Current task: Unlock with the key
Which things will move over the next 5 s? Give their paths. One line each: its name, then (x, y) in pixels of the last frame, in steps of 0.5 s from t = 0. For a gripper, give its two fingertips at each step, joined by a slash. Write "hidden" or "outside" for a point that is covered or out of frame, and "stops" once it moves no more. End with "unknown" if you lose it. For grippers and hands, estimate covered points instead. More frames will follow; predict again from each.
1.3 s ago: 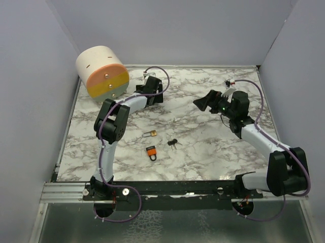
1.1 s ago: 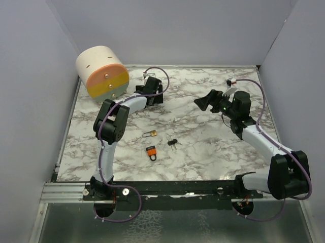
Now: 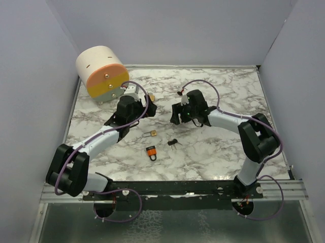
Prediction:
small silver keys: (174, 121) (174, 121) (174, 121) (174, 121) (174, 114) (173, 108) stops
robot's left gripper: (141, 107)/(156, 106) (141, 111)/(156, 110) (141, 111)/(156, 110) (141, 112)/(156, 111) (146, 111)/(160, 111) (155, 112)/(166, 113) (162, 109)/(171, 108) (168, 109)/(173, 109) (171, 109)/(175, 109) stops
robot's right gripper: (171, 120)/(180, 117) (171, 121)/(177, 119) (172, 122)/(176, 120) (173, 120)/(174, 120) (174, 116)/(174, 116) (175, 104)/(176, 104) stops

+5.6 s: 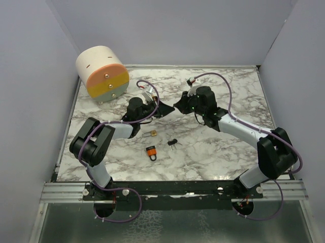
small silver keys: (174, 107) (179, 106) (188, 105) (194, 105) stops
robot's left gripper: (174, 108)/(174, 108) (178, 106)/(178, 106) (191, 103)/(192, 103) (193, 103)/(193, 103) (192, 104)/(193, 103) (194, 102)/(194, 102) (192, 105)/(193, 104) (177, 105)/(180, 103) (187, 105)/(190, 104) (193, 105)/(195, 105) (195, 105)/(196, 105)
robot's right gripper: (175, 105)/(176, 104) (195, 93)/(200, 92) (192, 98)/(196, 97) (192, 98)/(194, 98) (192, 98)/(193, 98) (192, 97)/(193, 97) (193, 99)/(194, 99) stops

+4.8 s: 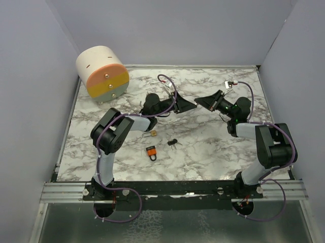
robot's left gripper: (194, 105)/(196, 105) (195, 105)/(196, 105) (195, 105)/(196, 105) (195, 105)/(196, 105) (195, 105)/(195, 105) (195, 104)/(195, 104) (196, 104)/(196, 104) (196, 103)/(196, 103) (195, 104)/(196, 103) (177, 108)/(184, 107) (155, 121)/(170, 121)

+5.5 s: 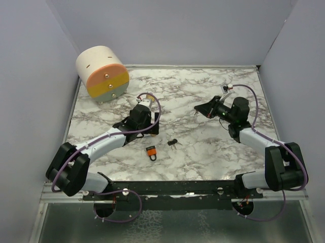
robot's left gripper: (142, 125)/(158, 128) (142, 132)/(157, 138) (139, 132)/(154, 138) (142, 130)/(155, 134) (146, 131)/(156, 134) (150, 131)/(158, 133) (152, 131)/(157, 133) (154, 129)/(159, 131) (153, 128)/(161, 131) (156, 129)/(160, 130) (159, 125)/(163, 126)

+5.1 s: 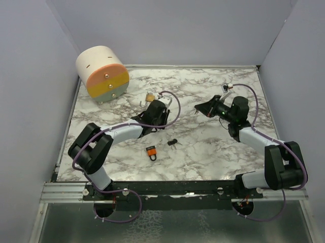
small silver keys: (196, 111) (191, 109) (185, 112) (186, 113) (183, 114) (182, 115) (182, 115) (183, 114) hidden hidden hidden
robot's left gripper: (162, 120)/(166, 122) (175, 113)/(179, 116) (177, 116)/(181, 119) (177, 118)/(180, 122) (178, 117)/(181, 121) (178, 117)/(181, 121) (178, 116)/(181, 120) (180, 113)/(183, 117) (179, 113)/(183, 116) (180, 105)/(184, 108) (176, 106)/(181, 108)
robot's right gripper: (196, 106)/(196, 106) (190, 103)/(191, 103) (185, 106)/(185, 106) (186, 106)/(186, 106) (183, 108)/(184, 108) (181, 109)/(182, 109) (182, 109)/(182, 109) (181, 109)/(182, 109) (181, 109)/(181, 109) (181, 101)/(182, 101) (180, 102)/(181, 102)

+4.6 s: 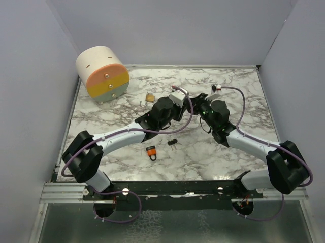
small silver keys: hidden hidden hidden (175, 107) (179, 108) (177, 108) (172, 107) (166, 106) stops
robot's left gripper: (180, 104)/(184, 106) (176, 107)/(180, 109) (170, 107)/(174, 108) (174, 97)/(179, 97) (179, 98)/(184, 98) (179, 98)/(183, 98) (165, 93)/(170, 93) (166, 97)/(170, 97) (167, 99)/(171, 99) (163, 99)/(178, 98) (159, 89)/(174, 87)
robot's right gripper: (182, 100)/(182, 100) (180, 103)/(180, 103) (181, 99)/(186, 101) (182, 107)/(191, 108) (181, 110)/(190, 110) (180, 111)/(189, 112) (191, 104)/(201, 105) (193, 102)/(202, 103) (193, 104)/(202, 105) (193, 104)/(202, 105) (191, 107)/(203, 108)

